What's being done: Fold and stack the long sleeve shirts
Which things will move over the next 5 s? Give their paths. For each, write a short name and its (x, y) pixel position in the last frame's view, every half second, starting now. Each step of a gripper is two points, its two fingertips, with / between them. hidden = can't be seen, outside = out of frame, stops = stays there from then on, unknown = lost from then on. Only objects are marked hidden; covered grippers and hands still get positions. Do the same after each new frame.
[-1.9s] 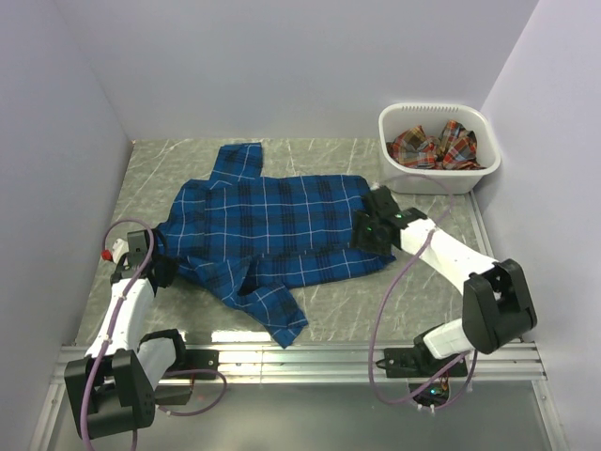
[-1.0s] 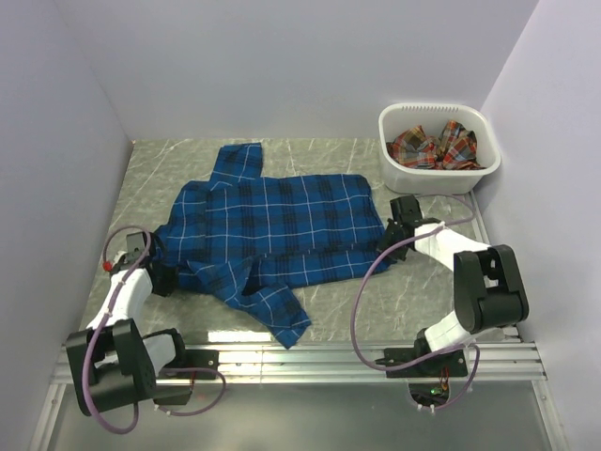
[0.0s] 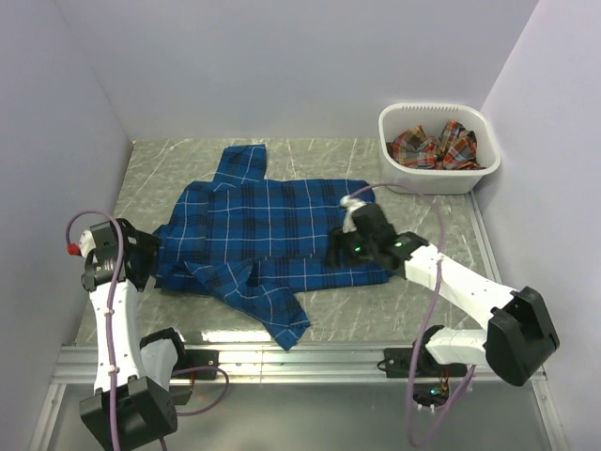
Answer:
robot's left gripper: (147, 275)/(158, 245) (157, 264)/(173, 238) (160, 262)/(175, 238) (159, 263)/(175, 238) (162, 269)/(177, 244) (170, 288)/(180, 266) (160, 293)/(166, 268) (184, 225)/(211, 208) (279, 178)/(303, 185) (288, 185)/(305, 196) (286, 192)/(298, 201)
robot's right gripper: (325, 263)/(344, 259) (305, 326)/(319, 314) (293, 318)/(293, 318) (271, 219)/(271, 219) (318, 215)/(338, 217) (362, 261)/(376, 270) (377, 257)/(391, 267) (357, 229)/(374, 236) (366, 230)/(390, 236) (369, 232)/(394, 238) (367, 236)/(391, 242)

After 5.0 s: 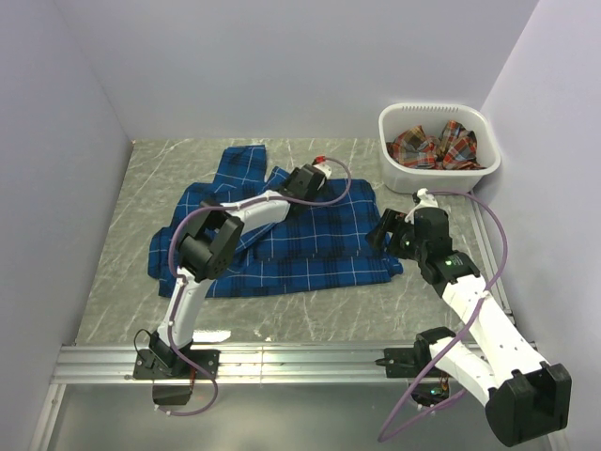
robot's left gripper: (286, 192)/(298, 201) (287, 196)/(287, 196) (282, 180)/(282, 180) (284, 190)/(284, 190) (288, 196)/(288, 196) (287, 197)/(287, 197) (239, 178)/(270, 186) (191, 213)/(216, 205) (186, 260)/(201, 244) (189, 275)/(197, 259) (187, 276)/(195, 260)
robot's right gripper: (367, 236)/(391, 242) (363, 235)/(384, 241) (318, 229)/(338, 227) (294, 217)/(317, 210) (294, 205)/(312, 199) (301, 201)/(301, 201) (316, 223)/(316, 223) (329, 241)/(329, 241) (335, 221)/(335, 221) (327, 196)/(327, 196) (321, 178)/(321, 178)

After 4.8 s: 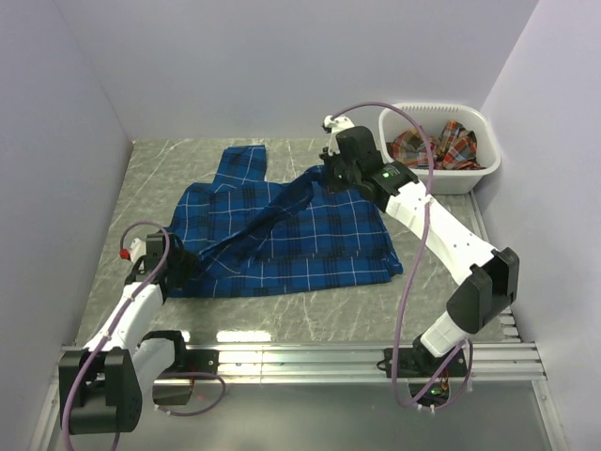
robot's left gripper: (187, 275)/(195, 259) (187, 281)/(194, 265) (184, 280)/(189, 264) (183, 279)/(187, 264) (180, 280)/(182, 264) (172, 272)/(177, 248) (162, 270)/(172, 246) (175, 284)/(184, 260) (175, 282)/(183, 258) (174, 282)/(182, 258) (171, 284)/(179, 260)
robot's right gripper: (325, 179)/(325, 179) (315, 163)/(315, 163) (322, 187)/(322, 187) (363, 233)/(363, 233) (374, 235)/(390, 233) (353, 240)/(382, 240) (364, 254)/(380, 263) (358, 255)/(369, 262) (365, 252)/(365, 252) (370, 239)/(370, 239) (370, 235)/(381, 239)

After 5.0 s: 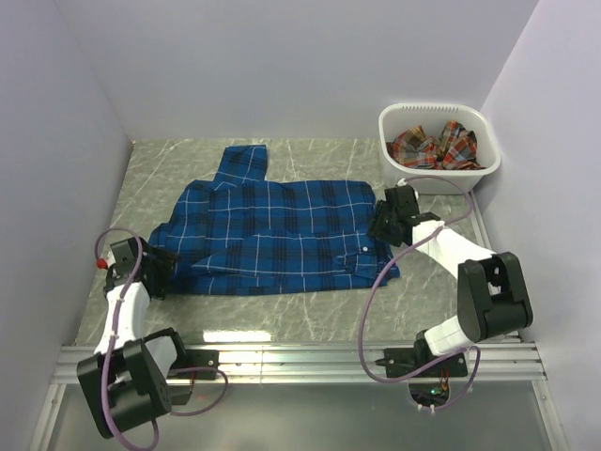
robot's left gripper: (170, 284)/(178, 259) (169, 254)/(180, 230) (223, 250)/(234, 235) (200, 262)/(207, 245) (202, 249)/(213, 231) (202, 275)/(211, 256) (189, 279)/(195, 260) (191, 261)/(198, 240) (209, 259)/(219, 241) (194, 249)/(214, 228) (195, 261)/(215, 242)
robot's right gripper: (368, 233)/(382, 239) (336, 218)/(356, 223) (318, 239)/(333, 246) (337, 242)/(349, 253) (309, 232)/(323, 237) (274, 241)/(288, 246) (285, 241)/(298, 248) (292, 230)/(306, 236) (312, 232)/(326, 240) (340, 224)/(363, 226) (343, 260)/(366, 260)

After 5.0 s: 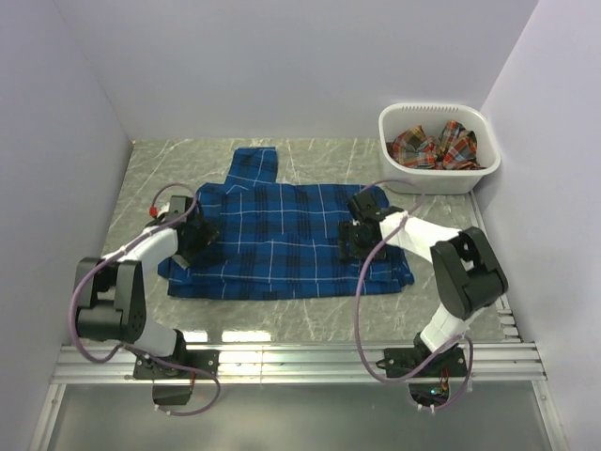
blue plaid shirt: (281, 238) (275, 265) (276, 266) (276, 266) (276, 266) (275, 266) (271, 269) (269, 271) (268, 272) (268, 276) (269, 276)
robot's left gripper: (194, 262)/(214, 242) (178, 283)/(195, 258) (173, 222)/(195, 203) (182, 218)/(203, 203) (183, 225)/(203, 211) (179, 232)/(196, 220) (161, 249)/(178, 235) stops
robot's right gripper: (343, 262)/(366, 262) (341, 293)/(364, 293) (353, 210)/(375, 214) (368, 208)/(389, 214) (369, 206)/(388, 213) (371, 209)/(383, 213) (367, 220)/(381, 224) (364, 203)/(381, 207) (349, 233)/(364, 236) (348, 250)/(363, 252) (362, 220)/(379, 226)

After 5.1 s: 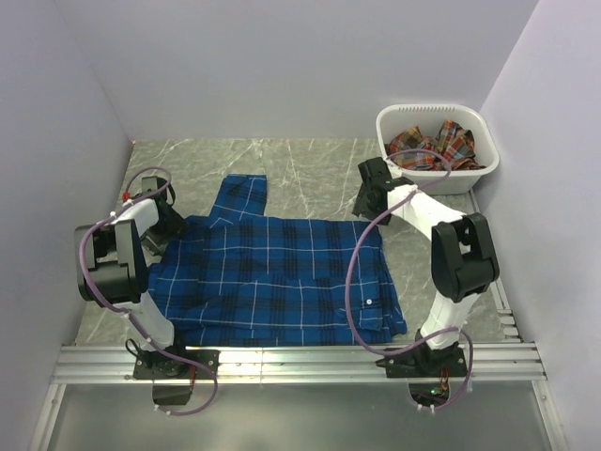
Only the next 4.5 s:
robot's left gripper: (160, 253)/(180, 237) (160, 253)/(180, 237) (161, 253)/(180, 237) (160, 254)/(179, 237) (158, 254)/(178, 238) (157, 255)/(178, 238) (154, 247)/(175, 224) (160, 247)/(181, 225) (164, 247)/(184, 226) (173, 237)/(188, 217)
robot's right gripper: (360, 216)/(377, 222) (364, 229)/(370, 231) (379, 219)/(384, 221) (379, 215)/(395, 222) (355, 222)/(369, 229) (372, 224)/(386, 231) (364, 214)/(382, 223) (362, 225)/(370, 229) stops

